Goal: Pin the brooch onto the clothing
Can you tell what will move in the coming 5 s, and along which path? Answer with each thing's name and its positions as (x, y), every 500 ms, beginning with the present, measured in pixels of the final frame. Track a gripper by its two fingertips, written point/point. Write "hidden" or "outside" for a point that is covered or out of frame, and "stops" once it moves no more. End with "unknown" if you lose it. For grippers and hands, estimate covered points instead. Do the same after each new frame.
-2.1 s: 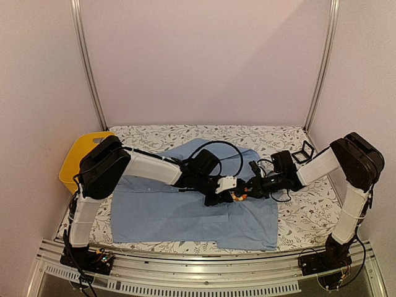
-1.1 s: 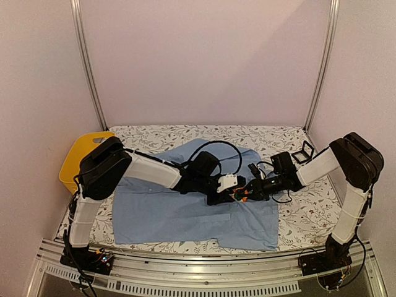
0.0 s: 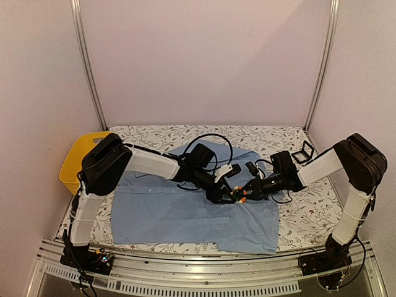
robot's left gripper: (232, 193)/(234, 202) (233, 198)/(234, 204) (233, 200)/(234, 205) (232, 205)/(232, 205) (233, 203)/(234, 206) (233, 205)/(233, 205) (235, 203)/(235, 203) (233, 203)/(233, 203) stops
robot's right gripper: (237, 195)/(238, 195) (236, 196)/(237, 197) (236, 197)/(237, 197) (236, 198)/(237, 199) (236, 198)/(237, 199) (237, 198)/(237, 199) (235, 196)/(239, 199) (239, 194)/(244, 196) (244, 208)/(249, 201) (239, 215)/(245, 206) (241, 201)/(241, 201)

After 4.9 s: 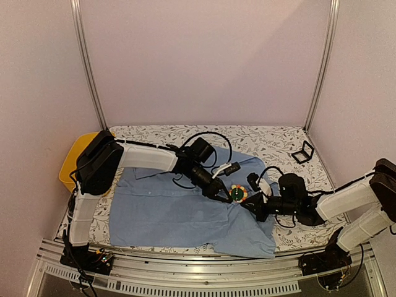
flower brooch: (238, 194) (237, 194) (236, 194) (235, 195) (235, 195) (233, 204) stops
robot's left gripper: (232, 202)/(232, 202) (230, 201)/(230, 201) (229, 203)/(229, 203) (229, 203)/(229, 203) (228, 203)/(228, 203) (225, 196)/(226, 203) (231, 213)/(231, 218) (226, 215)/(226, 220) (228, 215)/(228, 215) (229, 212)/(229, 212) (231, 209)/(231, 210)
robot's right gripper: (241, 203)/(241, 203) (242, 200)/(242, 200) (240, 200)/(246, 194) (237, 195)/(240, 192) (236, 198)/(236, 198) (236, 205)/(236, 206) stops

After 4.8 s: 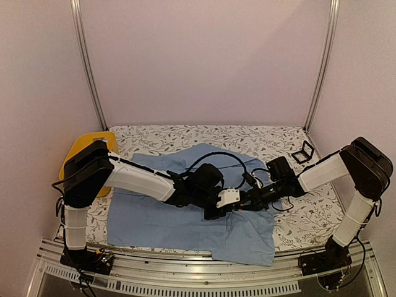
robot's left gripper: (231, 210)/(231, 210) (228, 204)/(229, 213) (226, 211)/(226, 216) (230, 219)/(228, 224) (230, 215)/(227, 221) (231, 213)/(228, 222) (232, 210)/(229, 221) (231, 207)/(231, 217) (231, 210)/(231, 216) (230, 214)/(230, 214) (229, 211)/(229, 213)

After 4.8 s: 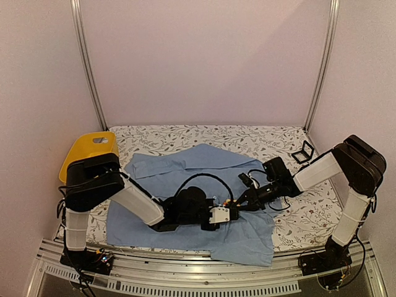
robot's left gripper: (230, 212)/(230, 212) (229, 208)/(229, 212) (226, 203)/(228, 211) (224, 201)/(227, 210) (225, 197)/(228, 206) (225, 204)/(225, 205) stops
robot's right gripper: (233, 208)/(233, 209) (233, 207)/(233, 207) (233, 207)/(233, 207) (232, 207)/(232, 208) (231, 206)/(231, 207) (231, 208)/(231, 208) (229, 208)/(231, 209) (231, 197)/(236, 196) (237, 225)/(244, 210) (228, 225)/(234, 207) (223, 222)/(231, 205)

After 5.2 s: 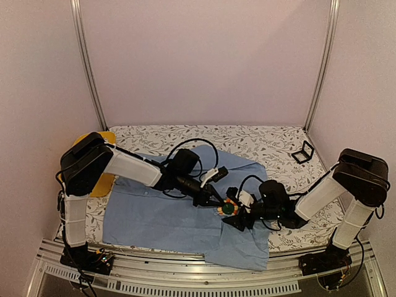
flower brooch: (228, 207) (229, 205) (229, 204) (230, 203) stops
robot's right gripper: (223, 220)/(230, 204) (223, 210)/(228, 199) (225, 208)/(229, 199) (224, 209)/(228, 200) (225, 208)/(228, 200) (227, 206)/(229, 200) stops

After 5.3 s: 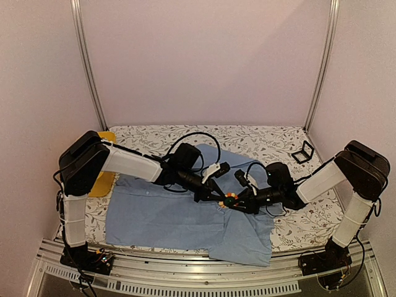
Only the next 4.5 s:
flower brooch: (230, 201) (230, 204) (230, 208) (230, 216) (230, 219) (231, 212) (232, 194) (234, 193) (234, 194) (232, 198)
blue shirt: (194, 203) (194, 203) (194, 204) (194, 204) (194, 204) (195, 198) (198, 182) stops
robot's left gripper: (225, 199)/(225, 199) (224, 200)/(224, 200) (228, 200)/(228, 200) (225, 222)/(224, 231) (214, 208)/(215, 213) (163, 186)/(166, 186) (159, 169)/(162, 170) (152, 167)/(156, 168) (145, 200)/(150, 200) (136, 199)/(141, 197)
robot's right gripper: (229, 205)/(231, 202) (229, 207)/(231, 201) (238, 189)/(243, 181) (246, 184)/(256, 180) (253, 171)/(260, 171) (256, 168)/(260, 168) (260, 151)/(265, 150) (262, 156)/(264, 156) (271, 204)/(271, 204) (277, 210)/(278, 210)

